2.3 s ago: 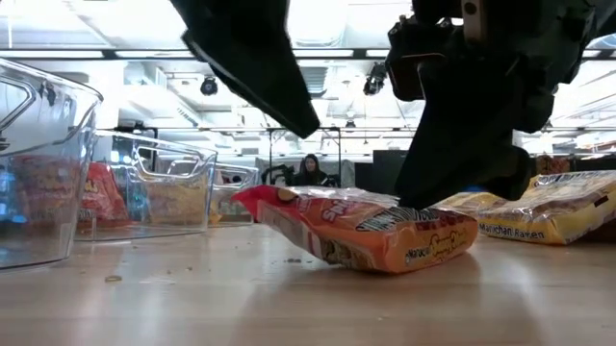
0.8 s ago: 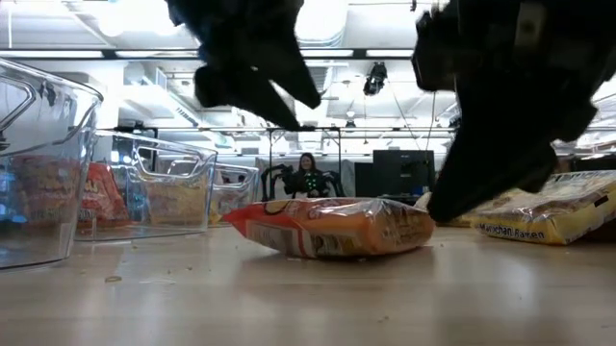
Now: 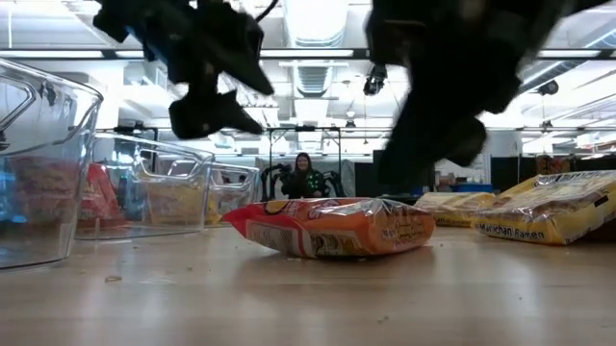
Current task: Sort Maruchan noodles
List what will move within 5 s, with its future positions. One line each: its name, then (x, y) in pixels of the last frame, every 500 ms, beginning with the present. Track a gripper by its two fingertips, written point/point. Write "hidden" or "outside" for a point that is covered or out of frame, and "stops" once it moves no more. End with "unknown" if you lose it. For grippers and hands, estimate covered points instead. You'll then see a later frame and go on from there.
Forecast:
orange and red noodle packet: (330, 227) (332, 227) (335, 228) (337, 225) (329, 225) (316, 225) (303, 226) (295, 227) (291, 224) (283, 223) (282, 223)
left gripper: (270, 92)/(260, 132) (284, 95)/(272, 132) (288, 99)/(275, 135) (287, 97)/(274, 135) (292, 101)/(278, 139) (303, 109)/(287, 146) (313, 117)/(295, 153) (304, 128)/(286, 157) (289, 138)/(273, 165) (273, 140)/(256, 167) (270, 135)/(253, 162)
right gripper: (385, 183)/(400, 188) (377, 186)/(386, 190) (392, 200)/(401, 202) (399, 207)/(408, 210) (404, 218)/(411, 220) (408, 227)/(415, 229) (412, 236)/(419, 238) (390, 216)/(397, 219) (354, 212)/(362, 215) (356, 242)/(363, 244) (347, 237)/(355, 239)

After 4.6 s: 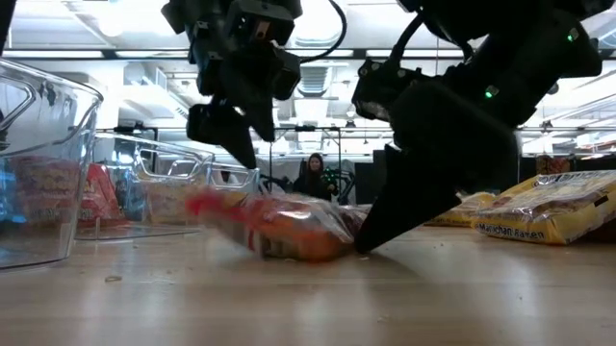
orange and red noodle packet: (281, 223) (282, 223) (282, 222) (283, 222) (292, 222) (294, 222) (302, 223) (306, 223) (311, 224) (316, 226) (322, 226)
left gripper: (269, 139)/(252, 167) (270, 134)/(253, 161) (271, 128)/(255, 155) (272, 123)/(256, 149) (274, 145)/(255, 172) (279, 175)/(259, 195) (295, 185)/(271, 203) (303, 190)/(277, 207) (293, 193)/(269, 211) (296, 197)/(272, 216) (311, 197)/(286, 221)
right gripper: (358, 249)/(365, 251) (345, 234)/(352, 236) (331, 219)/(339, 222) (318, 205)/(326, 208) (328, 205)/(337, 208) (331, 205)/(340, 208) (339, 205)/(347, 208) (344, 205)/(352, 208) (349, 204)/(358, 208) (352, 204)/(361, 208) (357, 203)/(366, 207)

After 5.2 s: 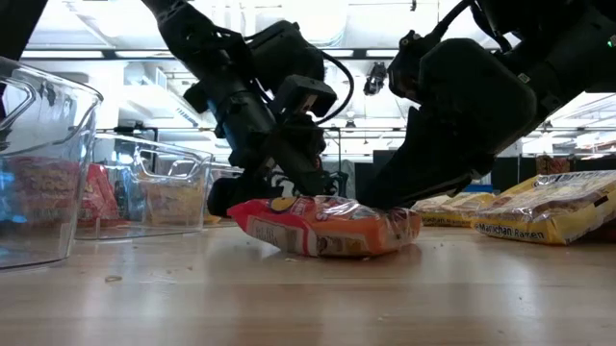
orange and red noodle packet: (325, 226) (328, 225) (335, 220) (336, 210) (331, 211) (325, 210) (328, 206) (291, 177) (226, 131) (162, 86) (124, 116)
left gripper: (317, 197)/(291, 223) (313, 196)/(289, 220) (326, 187)/(299, 210) (341, 172)/(310, 199) (341, 165)/(307, 200) (337, 176)/(304, 202) (338, 175)/(309, 198) (300, 150)/(278, 168) (238, 112)/(224, 123) (176, 74)/(171, 78) (138, 109)/(133, 110)
right gripper: (361, 203)/(370, 207) (365, 204)/(373, 208) (396, 207)/(404, 211) (383, 211)/(392, 215) (378, 213)/(386, 218) (373, 216)/(381, 220) (401, 203)/(408, 207) (417, 199)/(424, 202) (415, 207)/(420, 210) (412, 214)/(417, 217) (409, 213)/(414, 215)

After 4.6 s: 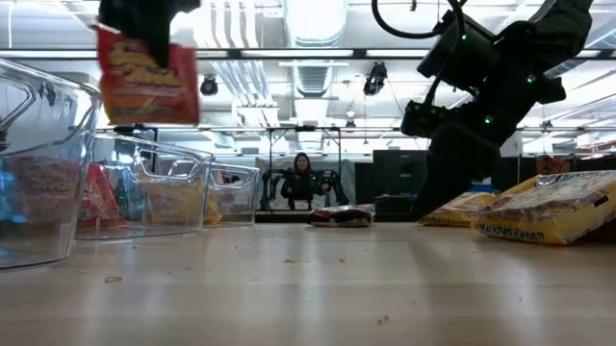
orange and red noodle packet: (149, 77) (117, 126) (85, 175) (77, 186) stops
left gripper: (164, 66)/(160, 69) (131, 120)/(127, 121) (99, 174)/(93, 172) (85, 172)/(87, 171) (75, 157)/(88, 157) (85, 139)/(100, 140) (177, 116)/(166, 116) (274, 114)/(257, 128) (307, 125)/(287, 135) (329, 123)/(309, 135) (327, 126)/(307, 138)
right gripper: (412, 215)/(417, 218) (408, 212)/(413, 215) (404, 209)/(409, 211) (403, 209)/(408, 210) (403, 209)/(408, 210) (403, 209)/(408, 210) (403, 209)/(408, 210) (403, 209)/(408, 210) (403, 209)/(408, 210) (398, 207)/(406, 209) (391, 202)/(404, 204)

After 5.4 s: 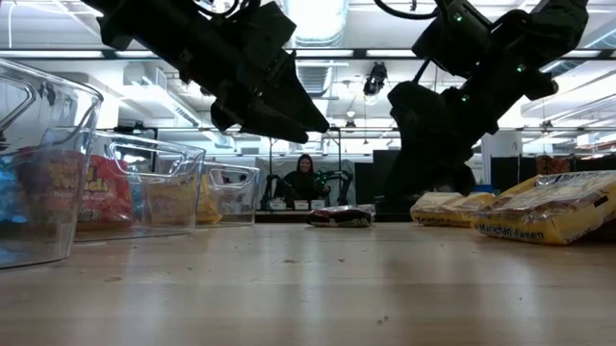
left gripper: (326, 129)/(306, 140) (326, 129)/(309, 140) (366, 146)/(345, 155) (418, 194)/(394, 195) (461, 215)/(432, 212) (483, 224)/(453, 220) (500, 238)/(467, 230) (504, 239)/(472, 231) stops
right gripper: (386, 198)/(402, 200) (411, 188)/(454, 192) (484, 188)/(533, 184) (531, 159)/(588, 158) (576, 145)/(614, 147) (614, 153)/(614, 159) (614, 175)/(614, 180) (610, 184)/(614, 189) (581, 189)/(614, 196) (553, 184)/(600, 195) (536, 178)/(578, 193)

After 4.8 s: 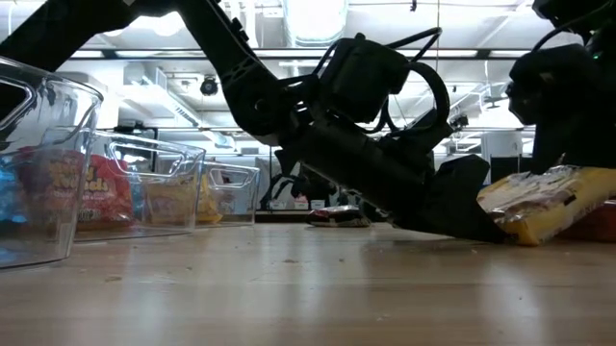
yellow Maruchan ramen packet: (545, 203) (545, 205) (543, 202) (531, 201) (512, 199) (482, 193) (459, 190) (459, 184) (431, 187) (351, 103) (330, 46)
left gripper: (509, 239)/(475, 231) (509, 239)/(475, 231) (508, 239)/(475, 231) (477, 235)/(449, 228) (452, 203)/(430, 205) (449, 188)/(427, 197) (451, 185)/(428, 195) (450, 185)/(428, 193) (426, 189)/(404, 192) (348, 101)/(332, 119) (327, 45)/(321, 65)
right gripper: (537, 175)/(582, 192) (534, 182)/(573, 195) (535, 179)/(565, 193) (529, 174)/(552, 188) (528, 183)/(550, 186) (508, 192)/(520, 190) (489, 194)/(497, 192) (498, 171)/(510, 173) (493, 143)/(491, 125) (452, 126)/(444, 111) (405, 62)/(404, 49)

